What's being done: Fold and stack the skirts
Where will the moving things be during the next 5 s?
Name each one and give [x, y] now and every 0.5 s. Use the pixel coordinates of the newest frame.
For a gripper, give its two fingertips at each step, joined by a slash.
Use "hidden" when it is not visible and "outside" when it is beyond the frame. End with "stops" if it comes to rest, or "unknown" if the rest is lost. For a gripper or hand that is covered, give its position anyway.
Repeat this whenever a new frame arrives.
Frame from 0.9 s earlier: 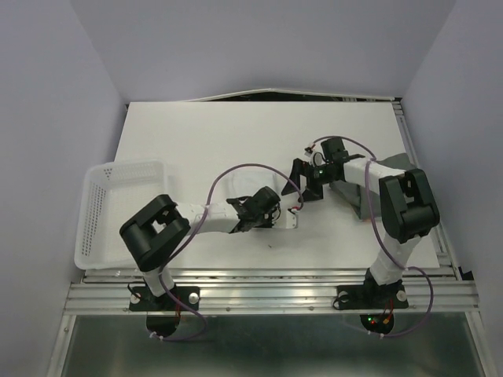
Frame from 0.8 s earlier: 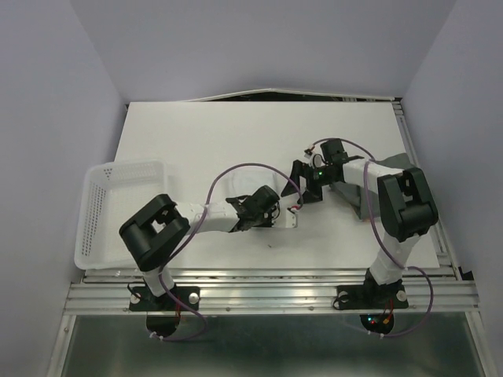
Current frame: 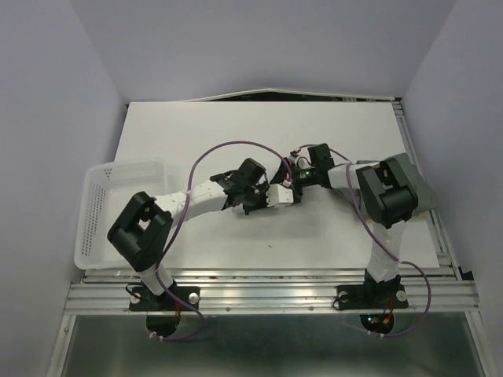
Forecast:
white folded skirt: [254, 195] [254, 195] [265, 193] [292, 190] [341, 179] [374, 183] [384, 189] [386, 189] [386, 189] [387, 190] [391, 192]
robot's left gripper: [263, 207]/[263, 207] [264, 208]/[264, 208] [264, 198]/[266, 208] [250, 176]/[256, 188] [253, 182]/[259, 195] [254, 184]/[260, 197] [254, 186]/[260, 198] [221, 155]/[240, 169] [197, 135]/[219, 147] [204, 142]/[223, 157] [209, 150]/[226, 163]
robot's right gripper: [265, 190]/[276, 201] [257, 189]/[265, 197] [270, 187]/[271, 187] [295, 185]/[296, 184] [337, 177]/[337, 177] [389, 179]/[389, 179] [393, 189]/[399, 190] [405, 175]/[427, 177] [376, 150]/[396, 147] [374, 174]/[379, 185] [387, 171]/[385, 182]

